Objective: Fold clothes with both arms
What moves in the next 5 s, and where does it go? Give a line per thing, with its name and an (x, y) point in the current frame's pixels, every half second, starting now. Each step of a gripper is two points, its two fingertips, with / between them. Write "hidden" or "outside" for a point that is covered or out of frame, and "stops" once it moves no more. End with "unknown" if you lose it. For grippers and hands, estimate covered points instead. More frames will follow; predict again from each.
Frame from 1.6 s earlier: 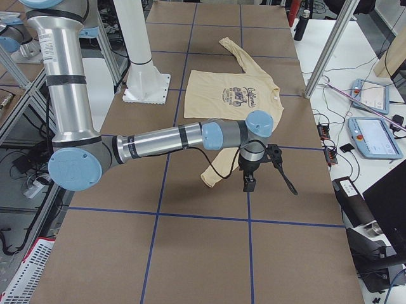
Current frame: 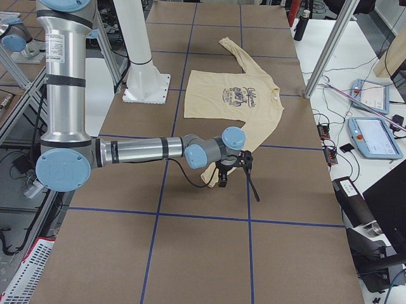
pale yellow long-sleeved shirt: (237, 101) (237, 101) (237, 101) (237, 100) (238, 99) (237, 97) (237, 94) stops
robot's left gripper: outside outside outside outside outside outside outside outside (233, 5)/(229, 8) (229, 20)/(225, 22) (228, 30)/(225, 32)
robot's right gripper: (220, 166)/(220, 184) (212, 175)/(212, 193) (211, 180)/(211, 190) (216, 169)/(216, 170) (246, 115)/(245, 115) (257, 77)/(257, 77) (255, 61)/(255, 61) (259, 54)/(257, 59) (256, 46)/(250, 58) (246, 69)/(240, 82) (242, 84)/(236, 98)

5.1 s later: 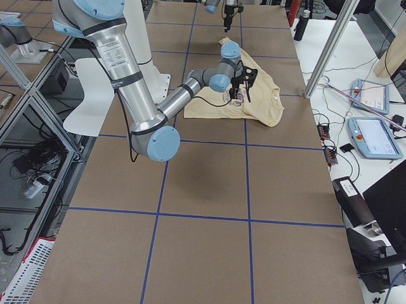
robot's left gripper: (228, 31)/(226, 33) (228, 35)/(226, 36) (228, 37)/(226, 38) (227, 38)/(226, 39) (228, 38)/(228, 38) (236, 37)/(236, 37) (243, 46)/(243, 46) (247, 66)/(247, 66) (246, 83)/(246, 83) (247, 93)/(247, 93) (246, 89)/(250, 89)
robot's right gripper: (242, 85)/(236, 98) (243, 87)/(237, 101) (242, 88)/(236, 102) (241, 88)/(236, 102) (241, 89)/(235, 103) (240, 99)/(235, 113) (239, 123)/(236, 138) (237, 142)/(235, 157) (239, 150)/(238, 165) (239, 151)/(238, 166) (235, 135)/(231, 150)

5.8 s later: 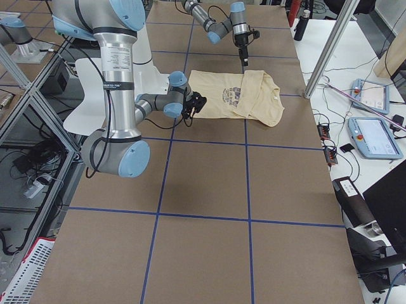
robot's left gripper: (244, 67)/(246, 67) (244, 67)/(246, 67) (244, 67)/(246, 67) (244, 67)/(246, 67) (242, 67)/(244, 67) (220, 66)/(222, 69) (200, 65)/(202, 68) (192, 68)/(195, 72) (191, 70)/(194, 74) stops
robot's right gripper: (200, 106)/(192, 118) (191, 110)/(183, 120) (190, 111)/(182, 120) (187, 113)/(184, 117) (185, 114)/(185, 114) stops

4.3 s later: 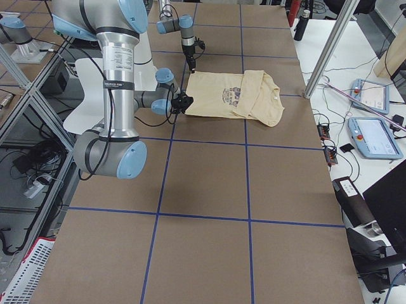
pale yellow long-sleeved shirt: (235, 96) (235, 96) (233, 95) (228, 93) (219, 91) (225, 92) (232, 93) (235, 93) (236, 94) stops
robot's left gripper: (191, 71)/(194, 74) (191, 72)/(192, 74) (191, 70)/(191, 70) (180, 65)/(181, 65) (171, 61)/(171, 61) (183, 57)/(183, 57) (215, 58)/(215, 58) (233, 57)/(233, 57) (242, 64)/(242, 64) (249, 66)/(249, 67) (250, 68)/(250, 68)
robot's right gripper: (184, 113)/(184, 113) (184, 113)/(184, 113) (184, 112)/(184, 112) (179, 109)/(178, 109) (170, 101)/(170, 101) (186, 102)/(185, 102) (222, 102)/(222, 102) (245, 104)/(245, 104) (256, 109)/(256, 110) (258, 114)/(258, 114) (260, 114)/(260, 114)

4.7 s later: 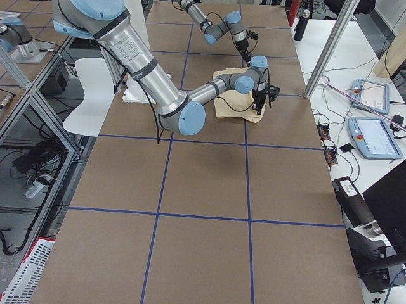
pale yellow long-sleeved shirt: (239, 94) (239, 94) (239, 94) (239, 94) (239, 94) (239, 94) (239, 94) (239, 94) (227, 99) (214, 103) (209, 105)
robot's left gripper: (250, 67)/(250, 67) (250, 68)/(250, 68) (254, 61)/(255, 62) (252, 53)/(254, 54) (253, 51)/(254, 51) (253, 51)/(254, 51) (253, 51)/(254, 51) (252, 51)/(254, 51) (252, 50)/(254, 51) (248, 49)/(250, 49) (238, 54)/(240, 54)
robot's right gripper: (259, 114)/(259, 114) (261, 112)/(260, 115) (261, 105)/(256, 113) (234, 102)/(226, 110) (224, 105)/(215, 112) (221, 110)/(213, 117) (220, 113)/(213, 118) (217, 114)/(216, 114) (209, 110)/(209, 110) (181, 110)/(181, 110) (170, 108)/(168, 109)

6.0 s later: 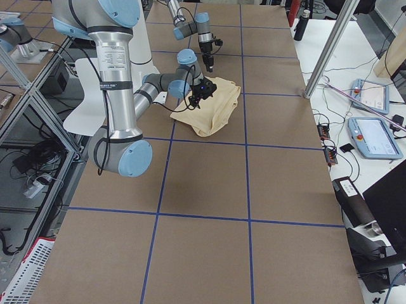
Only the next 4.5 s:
pale yellow long-sleeved shirt: (209, 106) (209, 106) (209, 106) (209, 105) (216, 100) (229, 92) (231, 91) stops
robot's left gripper: (209, 72)/(211, 73) (205, 76)/(207, 77) (205, 78)/(207, 79) (207, 78)/(208, 78) (223, 70)/(223, 70) (254, 69)/(254, 69) (266, 71)/(266, 71) (264, 66)/(266, 67) stops
robot's right gripper: (211, 97)/(200, 108) (217, 103)/(206, 113) (218, 105)/(207, 115) (218, 106)/(207, 116) (217, 106)/(207, 117) (219, 104)/(208, 114) (222, 98)/(212, 108) (220, 92)/(210, 101) (214, 91)/(203, 100) (210, 93)/(200, 101)

